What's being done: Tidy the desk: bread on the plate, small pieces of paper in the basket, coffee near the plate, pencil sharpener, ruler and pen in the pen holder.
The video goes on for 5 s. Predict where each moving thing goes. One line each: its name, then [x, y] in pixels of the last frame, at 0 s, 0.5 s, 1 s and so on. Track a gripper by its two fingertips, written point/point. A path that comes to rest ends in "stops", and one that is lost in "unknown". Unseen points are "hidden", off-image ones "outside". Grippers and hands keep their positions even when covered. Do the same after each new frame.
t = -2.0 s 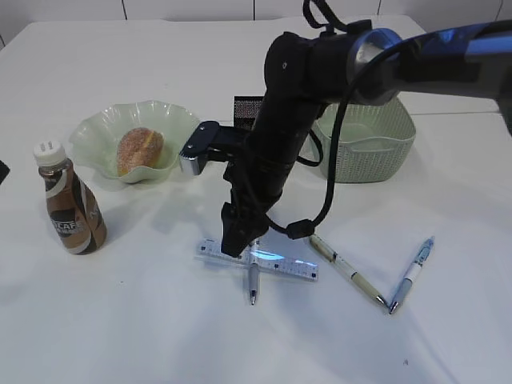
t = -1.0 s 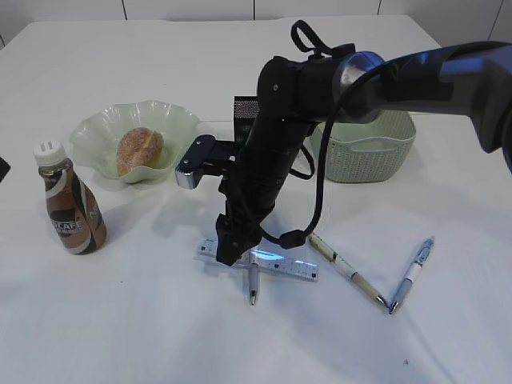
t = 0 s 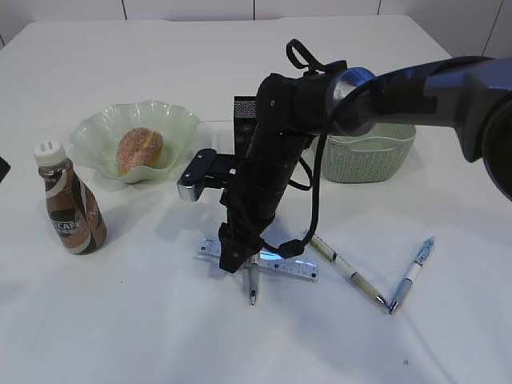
clear plastic ruler: [258, 260] [258, 262] [252, 258] [235, 207] [219, 157] [202, 107] [219, 51] [241, 34] [253, 37] [250, 83] [255, 118]
robot's right gripper: [229, 266]/[235, 244] [231, 266]/[236, 251] [225, 263]/[230, 248] [195, 227]/[201, 213] [160, 148]/[170, 139] [181, 86]/[191, 82] [206, 33]/[221, 29] [236, 12]/[253, 11] [243, 16]/[260, 14] [238, 51]/[253, 48] [228, 56]/[253, 50]

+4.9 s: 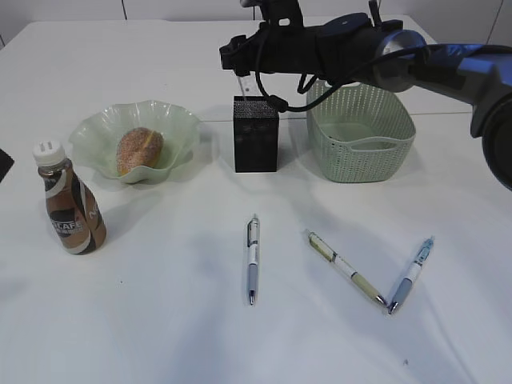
robot's left gripper: outside outside outside outside outside outside outside outside outside/[3, 173] outside/[6, 171] outside/[17, 153]
robot's right gripper: [228, 56]/[253, 50] [212, 74]/[235, 62] [198, 109]/[210, 91] [266, 143]/[279, 125] [310, 136]/[330, 117] [322, 96]/[351, 82] [349, 124]/[384, 113] [382, 183]/[420, 171] [413, 220]/[456, 215] [400, 201]/[444, 216] [380, 206]/[420, 225]

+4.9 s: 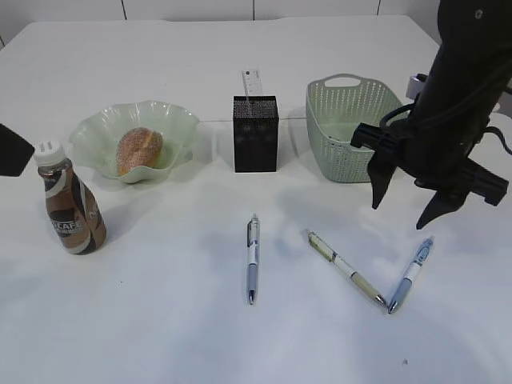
light blue pen: [411, 274] [411, 274] [411, 274] [411, 274] [411, 274] [414, 276] [417, 278] [421, 280] stops
robot's left gripper: outside/[15, 156] outside/[20, 148] outside/[23, 142] outside/[24, 141] outside/[24, 141] outside/[24, 141] outside/[22, 144] outside/[21, 145] stops
robot's right gripper: [380, 204]/[420, 222] [390, 212]/[431, 230] [405, 224]/[446, 243] [399, 226]/[437, 245] [412, 232]/[449, 250] [410, 231]/[446, 249] [402, 249]/[437, 266] [406, 252]/[441, 270] [409, 251]/[443, 272] [409, 254]/[442, 276] [407, 260]/[440, 282]

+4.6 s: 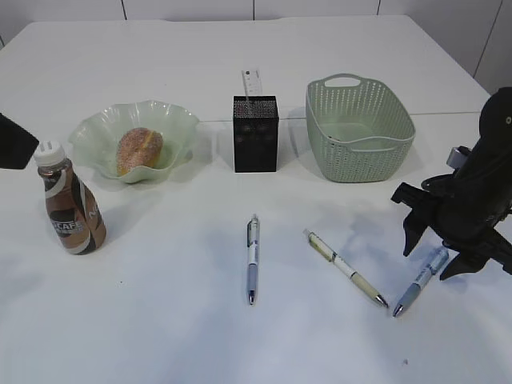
light blue pen: [422, 280] [422, 280] [422, 280] [422, 280] [421, 280] [420, 279] [419, 279] [425, 273] [434, 205] [436, 138] [417, 76]
robot's right gripper: [408, 255]/[442, 277] [407, 260]/[440, 282] [406, 261]/[439, 283] [406, 264]/[438, 286] [409, 267]/[434, 284] [414, 271]/[427, 279] [418, 272]/[427, 278] [424, 274]/[433, 279] [431, 200]/[441, 203] [431, 130]/[440, 130] [415, 75]/[423, 74]

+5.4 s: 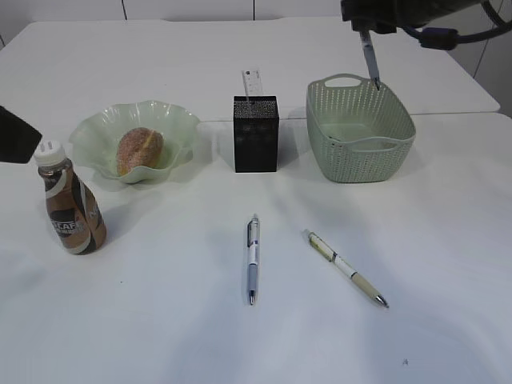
light blue pen: [364, 33] [325, 35] [287, 37] [264, 56] [259, 67] [257, 75] [254, 105] [253, 127] stops
robot's left gripper: outside/[23, 143] outside/[24, 141] [1, 114]/[31, 126] [0, 101]/[31, 113] [2, 89]/[33, 101] [2, 89]/[33, 101] outside/[29, 99] stops
robot's right gripper: [357, 23]/[365, 21] [303, 21]/[311, 20] [275, 20]/[282, 19] [260, 52]/[267, 52] [255, 56]/[262, 55] [254, 59]/[261, 58] [244, 65]/[263, 62] [243, 66]/[264, 62] [244, 54]/[266, 50] [255, 84]/[277, 78] [285, 147]/[305, 138]

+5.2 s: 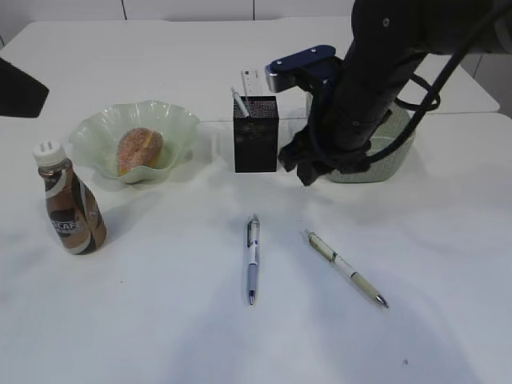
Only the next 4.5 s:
robot's right gripper: [306, 182]/[326, 171] [343, 226]/[363, 213] [337, 230]/[356, 218] [318, 241]/[336, 229] [307, 235]/[324, 224] [310, 249]/[327, 238] [315, 254]/[332, 241] [312, 254]/[328, 242] [312, 258]/[328, 246] [316, 254]/[323, 249]

